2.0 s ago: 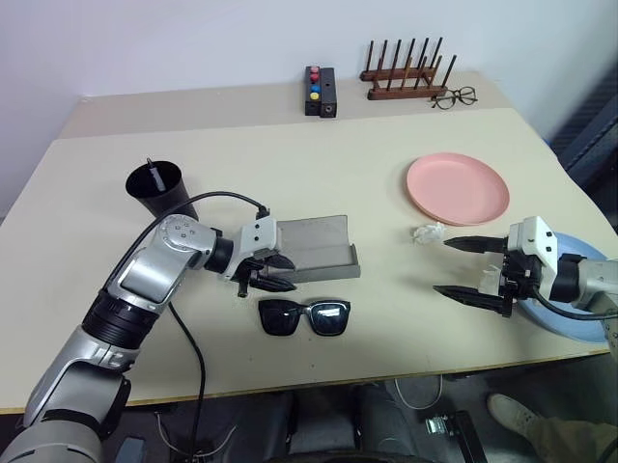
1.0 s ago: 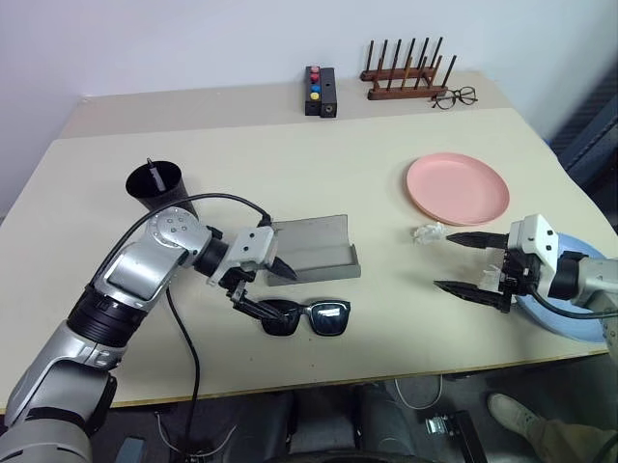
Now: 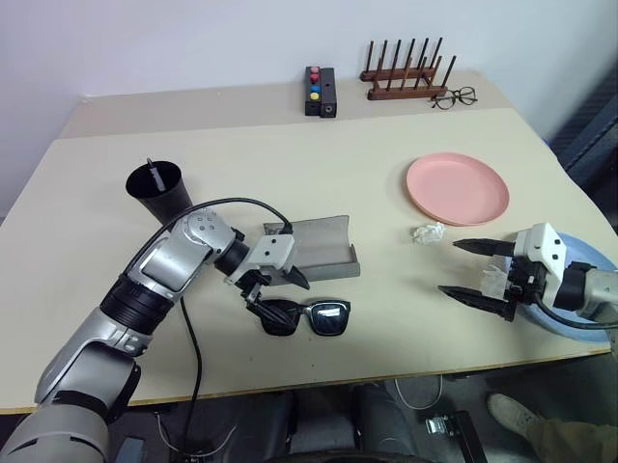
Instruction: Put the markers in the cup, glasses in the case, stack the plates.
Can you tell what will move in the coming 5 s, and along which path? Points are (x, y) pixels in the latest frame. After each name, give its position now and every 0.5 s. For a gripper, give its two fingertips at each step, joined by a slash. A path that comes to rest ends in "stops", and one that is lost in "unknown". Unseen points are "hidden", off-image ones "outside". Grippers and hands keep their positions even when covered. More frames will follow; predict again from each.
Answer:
black sunglasses: (304, 317) (304, 318) (305, 321) (303, 325) (303, 325) (303, 325) (309, 326) (316, 310) (322, 233) (302, 235) (306, 243)
left gripper: (310, 288)/(296, 326) (310, 297)/(296, 330) (308, 309)/(301, 324) (307, 311)/(301, 320) (312, 296)/(293, 332) (314, 306)/(296, 343) (315, 321)/(311, 328) (318, 309)/(315, 314) (326, 234)/(322, 239) (308, 234)/(305, 240) (310, 243)/(307, 248)
right gripper: (452, 243)/(437, 287) (453, 243)/(438, 287) (454, 247)/(439, 290) (458, 246)/(441, 289) (458, 245)/(441, 288) (459, 245)/(441, 287) (459, 245)/(441, 287) (459, 239)/(441, 284) (460, 231)/(441, 275) (456, 231)/(437, 274) (454, 235)/(436, 277)

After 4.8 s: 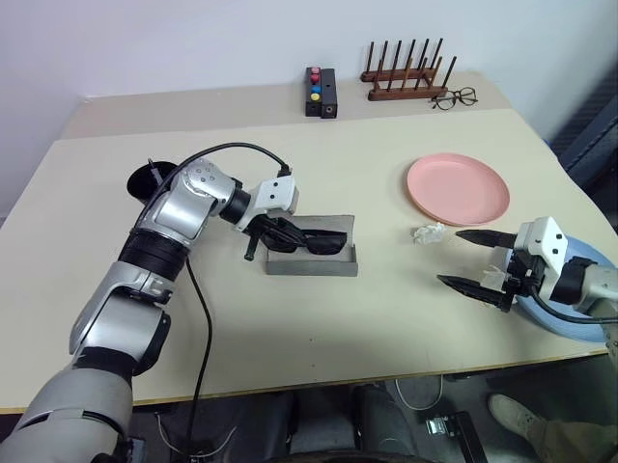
black sunglasses: (303, 241) (309, 247) (307, 250) (304, 256) (304, 263) (304, 267) (304, 267) hidden hidden hidden hidden
gray glasses case: (311, 246) (311, 246) (308, 247) (305, 250) (304, 256) (305, 261) (306, 268) (307, 275) stops
left gripper: (308, 240)/(305, 245) (313, 246)/(310, 252) (310, 252)/(308, 257) (309, 241)/(305, 254) (310, 218)/(309, 227) (304, 216)/(305, 223) (294, 244)/(294, 250) (296, 257)/(296, 261) (307, 223)/(310, 243) (338, 189)/(347, 231) (370, 197)/(384, 242)
right gripper: (455, 233)/(436, 276) (454, 237)/(436, 280) (457, 236)/(440, 279) (459, 234)/(442, 278) (459, 232)/(441, 275) (458, 231)/(439, 274) (455, 232)/(437, 275) (455, 232)/(436, 275) (473, 219)/(448, 260) (534, 210)/(495, 240) (565, 221)/(522, 240)

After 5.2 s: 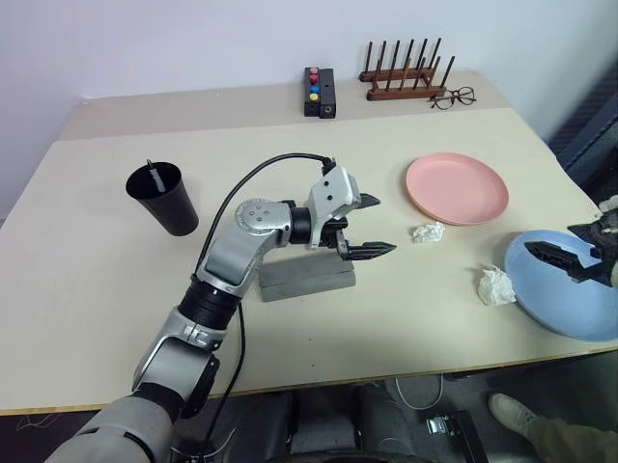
blue plate: (571, 287) (574, 289) (576, 289) (573, 283) (571, 277) (576, 247) (526, 169) (464, 189) stops
small crumpled white tissue: (429, 233) (432, 235) (435, 235) (435, 235) (435, 235) (435, 235) (435, 235) (435, 235) (435, 239) (436, 244) (436, 246)
left gripper: (380, 202)/(397, 247) (382, 201)/(399, 246) (380, 202)/(398, 246) (379, 202)/(397, 246) (378, 203)/(395, 247) (380, 203)/(398, 247) (376, 203)/(395, 246) (360, 205)/(381, 247) (362, 217)/(379, 260) (364, 229)/(376, 274) (367, 245)/(372, 292)
right gripper: (567, 227)/(524, 243) (548, 238)/(509, 257) (548, 254)/(518, 279) (545, 278)/(526, 294) (542, 302)/(533, 309) (552, 264)/(544, 270) (509, 198)/(501, 205) (446, 211)/(441, 219) (476, 234)/(463, 248) (506, 256)/(485, 277) (510, 279)/(490, 299)

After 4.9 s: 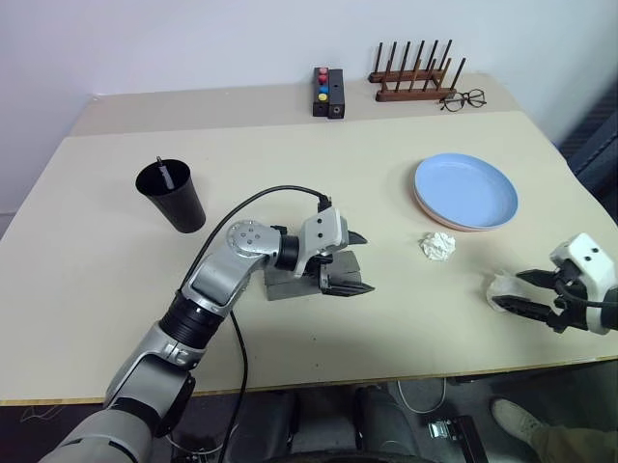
large crumpled white tissue: (503, 291) (497, 279) (496, 202) (456, 190) (454, 187) stops
small crumpled white tissue: (436, 246) (436, 246) (436, 246) (436, 246) (433, 244) (431, 243) (431, 243) (467, 184) (463, 210) stops
left gripper: (368, 241)/(375, 288) (366, 253)/(367, 301) (373, 241)/(377, 290) (365, 222)/(376, 268) (363, 224)/(374, 270) (358, 223)/(369, 268) (351, 219)/(365, 265) (356, 217)/(370, 262) (347, 206)/(365, 249) (312, 189)/(342, 226) (232, 237)/(267, 268)
right gripper: (515, 275)/(491, 298) (498, 275)/(487, 284) (494, 203)/(485, 211) (459, 189)/(439, 207) (444, 216)/(425, 240) (430, 231)/(409, 257) (430, 234)/(418, 247) (466, 175)/(456, 183) (470, 170)/(441, 194) (465, 166)/(436, 198) (473, 233)/(444, 264)

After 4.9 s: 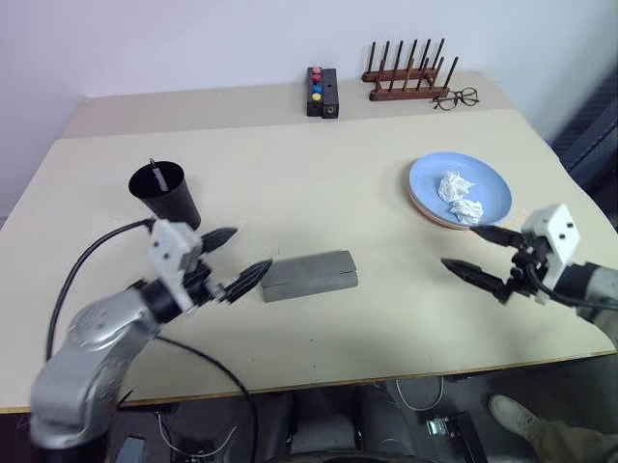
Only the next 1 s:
left gripper: (238, 230)/(272, 259) (211, 267)/(244, 303) (210, 279)/(244, 317)
right gripper: (469, 228)/(440, 259) (486, 253)/(457, 284) (492, 257)/(463, 287)

